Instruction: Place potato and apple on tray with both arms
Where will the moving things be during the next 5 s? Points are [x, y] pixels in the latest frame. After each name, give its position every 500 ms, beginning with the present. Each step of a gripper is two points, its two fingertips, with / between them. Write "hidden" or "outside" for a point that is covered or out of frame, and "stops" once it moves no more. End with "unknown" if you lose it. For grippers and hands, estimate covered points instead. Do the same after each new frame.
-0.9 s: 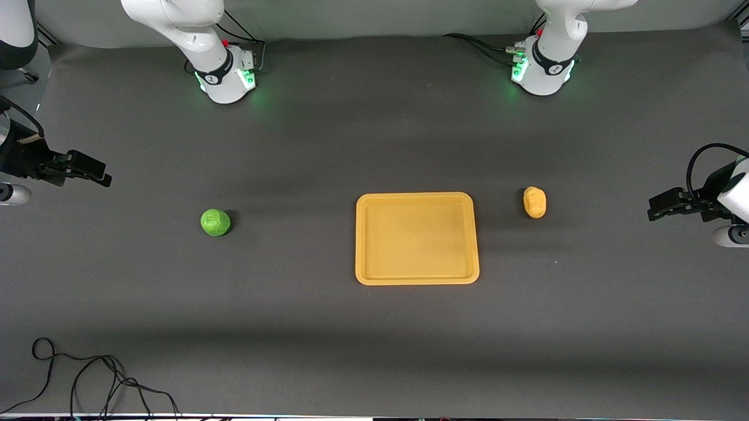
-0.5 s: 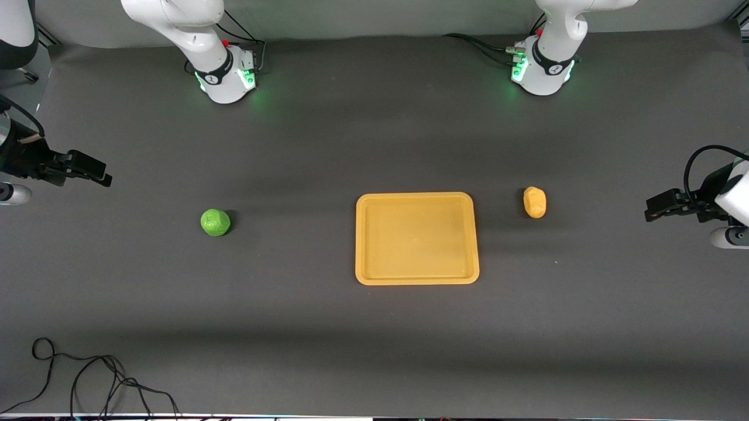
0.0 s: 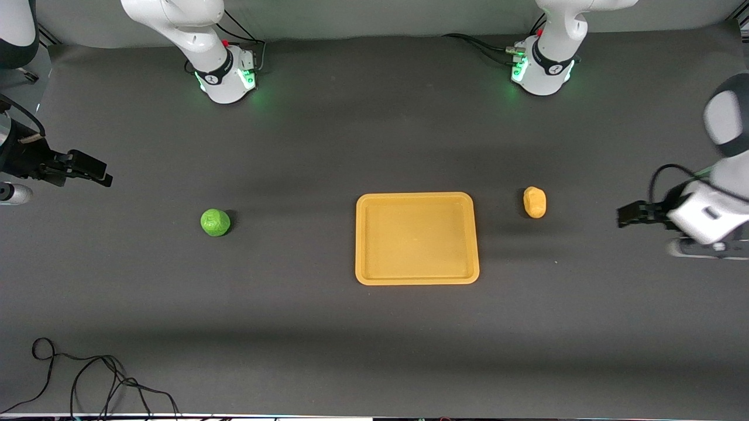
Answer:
green apple: [215, 222] [215, 222] [215, 222] [215, 222] [215, 222] [215, 222] [215, 222] [215, 222] [209, 220] [177, 212] [182, 207]
yellow potato: [535, 202] [535, 202] [535, 202] [535, 203] [531, 206] [495, 215] [461, 223] stops
robot's left gripper: [622, 224]/[666, 225] [565, 219]/[599, 220] [537, 206]/[566, 209] [524, 201]/[546, 204] [528, 212]/[545, 214] [467, 218]/[485, 218] [453, 221]/[470, 222] [450, 226]/[469, 225] [447, 229]/[475, 229] [514, 259]/[550, 256] [627, 229]/[672, 231]
robot's right gripper: [67, 182]/[109, 182] [68, 182]/[111, 183] [86, 185]/[128, 184] [120, 160]/[161, 155] [125, 174]/[164, 169] [157, 204]/[191, 201] [183, 224]/[213, 221] [196, 226]/[225, 223] [202, 224]/[222, 222] [161, 214]/[185, 211] [155, 215]/[183, 211]

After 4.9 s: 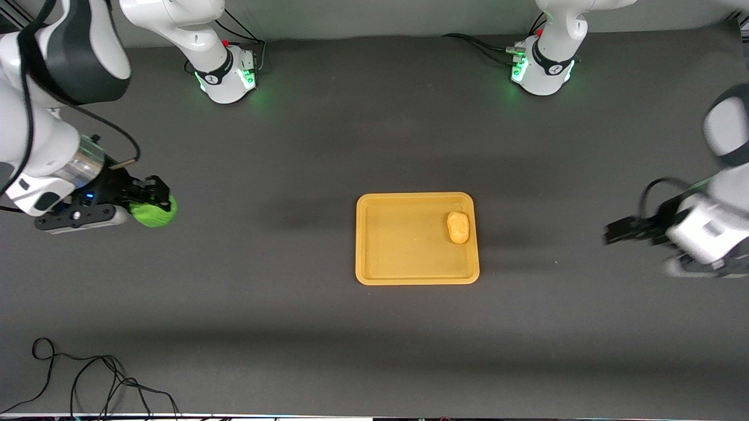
green apple: [154, 207] [273, 206] [384, 201] [415, 201] [412, 218] [411, 229] stops
robot's left gripper: [606, 240]/[648, 241] [657, 208]/[709, 209] [642, 214]/[690, 216] [639, 220]/[687, 222] [642, 221]/[690, 222] [637, 220]/[684, 222] [637, 211]/[685, 214] [650, 198]/[701, 201] [649, 196]/[700, 199] [652, 196]/[703, 198] [655, 196]/[707, 198]
robot's right gripper: [140, 212]/[168, 207] [251, 217]/[279, 216] [369, 202]/[394, 204] [401, 205]/[423, 206] [399, 227]/[420, 228] [398, 228]/[430, 230] [363, 203]/[402, 209] [261, 194]/[308, 198] [130, 184]/[178, 185] [57, 182]/[103, 182] [48, 181]/[93, 181]

